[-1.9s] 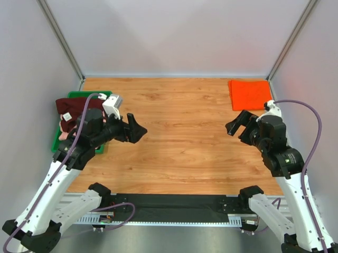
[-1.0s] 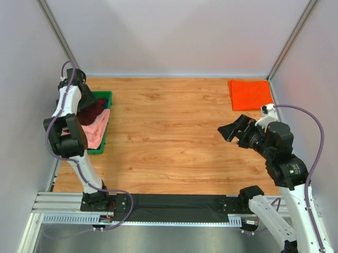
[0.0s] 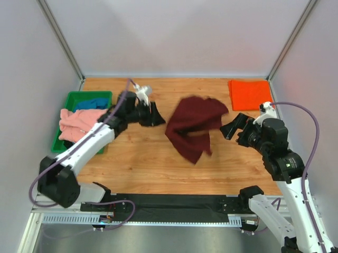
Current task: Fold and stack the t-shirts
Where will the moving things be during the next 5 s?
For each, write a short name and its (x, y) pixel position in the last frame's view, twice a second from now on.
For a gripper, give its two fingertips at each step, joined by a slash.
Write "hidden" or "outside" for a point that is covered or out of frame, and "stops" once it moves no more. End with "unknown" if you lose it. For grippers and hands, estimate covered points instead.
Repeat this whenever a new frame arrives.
maroon t-shirt: (194, 125) (198, 149) (199, 137) (204, 119) (203, 129) (199, 131) stops
robot's left gripper: (159, 121)/(164, 121) (164, 146)/(171, 145) (181, 148)/(181, 148) (175, 97)/(175, 97) (167, 117)/(167, 117) (148, 119)/(157, 120) (164, 144)/(171, 147) (159, 140)/(167, 142) (161, 137)/(169, 140) stops
robot's right gripper: (221, 128)/(238, 133) (219, 140)/(230, 146) (224, 139)/(225, 139) (244, 88)/(245, 88) (234, 116)/(234, 116) (220, 113)/(227, 116) (225, 134)/(230, 137) (229, 133)/(233, 136) (228, 134)/(231, 136) (227, 137)/(230, 139) (228, 139)/(228, 139)

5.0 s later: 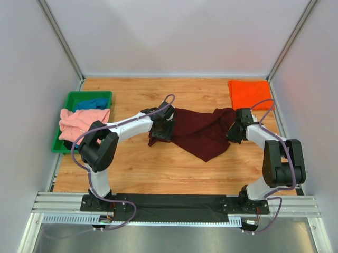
maroon t-shirt: (197, 131) (197, 131) (196, 131) (199, 131) (212, 134) (215, 134) (215, 134) (215, 134) (216, 133) (210, 128) (167, 130)
robot's left gripper: (161, 138)/(169, 140) (157, 137)/(165, 139) (154, 133)/(164, 136) (155, 128)/(155, 128) (148, 131)/(157, 133) (156, 142)/(164, 144) (172, 135)/(177, 138) (172, 136)/(178, 140) (173, 139)/(173, 139) (151, 116)/(151, 116) (67, 92)/(67, 92)
robot's right gripper: (228, 139)/(228, 139) (233, 130)/(233, 130) (239, 123)/(239, 123) (250, 115)/(250, 115) (262, 98)/(262, 98) (264, 93)/(264, 93) (265, 93)/(265, 93) (265, 93)/(265, 93) (265, 93)/(265, 93) (282, 78)/(282, 78) outside

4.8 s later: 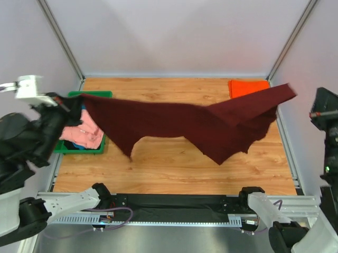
maroon t-shirt: (193, 120) (108, 153) (101, 159) (102, 160) (102, 160) (130, 154) (171, 149) (184, 142) (186, 138) stops
robot's left gripper: (85, 93)/(85, 93) (89, 99)/(89, 99) (116, 112)/(116, 112) (110, 111)/(110, 111) (110, 110)/(110, 110) (118, 114)/(118, 114) (144, 127)/(144, 127) (131, 127)/(131, 127) (125, 129)/(125, 129) (133, 131)/(133, 131) (134, 131)/(134, 131)
robot's right gripper: (323, 86)/(323, 86) (280, 91)/(280, 91) (192, 132)/(200, 135) (143, 151)/(152, 154) (123, 166)/(132, 168) (165, 155)/(165, 155) (213, 147)/(213, 147) (222, 122)/(222, 122) (227, 115)/(227, 115) (239, 122)/(247, 128) (231, 141)/(235, 145)

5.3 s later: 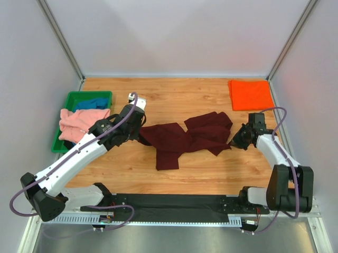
maroon t-shirt: (187, 138) (187, 137) (187, 137) (187, 139) (187, 139) (187, 139) (187, 139) (187, 139) (187, 134) (199, 133) (217, 155)
robot's left gripper: (133, 130)/(133, 130) (127, 120)/(127, 120) (128, 122)/(128, 122) (132, 125)/(132, 125) (134, 126)/(134, 126) (136, 127)/(136, 127) (136, 126)/(136, 126) (137, 126)/(137, 126) (133, 119)/(133, 119) (103, 87)/(103, 87) (80, 119)/(80, 119)
robot's right gripper: (229, 144)/(229, 144) (239, 131)/(239, 131) (239, 132)/(239, 132) (227, 120)/(232, 123) (228, 132)/(232, 135) (226, 128)/(230, 131) (226, 130)/(229, 133) (228, 131)/(228, 131) (240, 115)/(240, 115) (302, 77)/(302, 77) outside

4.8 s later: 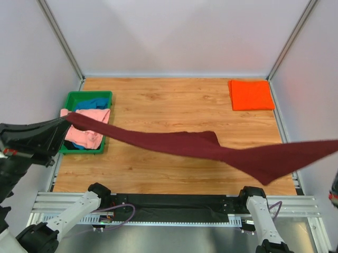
maroon t-shirt: (217, 149) (218, 168) (219, 186) (197, 146) (181, 128) (179, 121) (182, 108) (199, 115) (198, 133) (189, 134) (181, 124)
robot's left gripper: (75, 112)/(75, 112) (92, 121)/(92, 121) (64, 146)/(64, 146) (131, 89)/(131, 89) (128, 83)/(128, 83) (125, 79)/(125, 79) (117, 64)/(117, 64) (76, 65)/(76, 65) (72, 71)/(72, 71) (115, 68)/(115, 68) (128, 82)/(128, 82)
robot's right gripper: outside outside outside (265, 50)/(265, 50) (239, 66)/(239, 66) (240, 71)/(240, 71) (260, 54)/(260, 54) outside outside (261, 54)/(261, 54) (241, 78)/(241, 78)

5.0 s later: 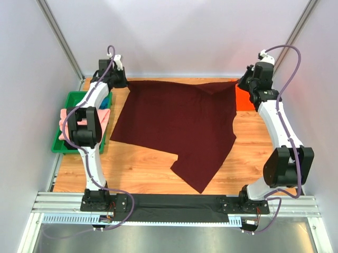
maroon t-shirt: (181, 124) (179, 130) (179, 131) (179, 133) (179, 133) (179, 133) (179, 133) (179, 133) (180, 134) (181, 138) (181, 138)
robot's left gripper: (128, 83)/(128, 83) (126, 81)/(126, 81) (127, 97)/(127, 97) (123, 99)/(123, 99) (123, 98)/(123, 98) (116, 100)/(121, 101) (117, 94)/(123, 94) (133, 119)/(138, 118) (130, 136)/(134, 135) (132, 147)/(137, 145) (119, 107)/(125, 105)
robot's right gripper: (240, 80)/(240, 80) (237, 101)/(237, 101) (240, 116)/(240, 116) (239, 124)/(239, 124) (234, 132)/(234, 132) (229, 137)/(229, 137) (226, 137)/(228, 140) (220, 140)/(223, 143) (225, 144)/(229, 147) (232, 145)/(236, 149) (231, 112)/(237, 116)

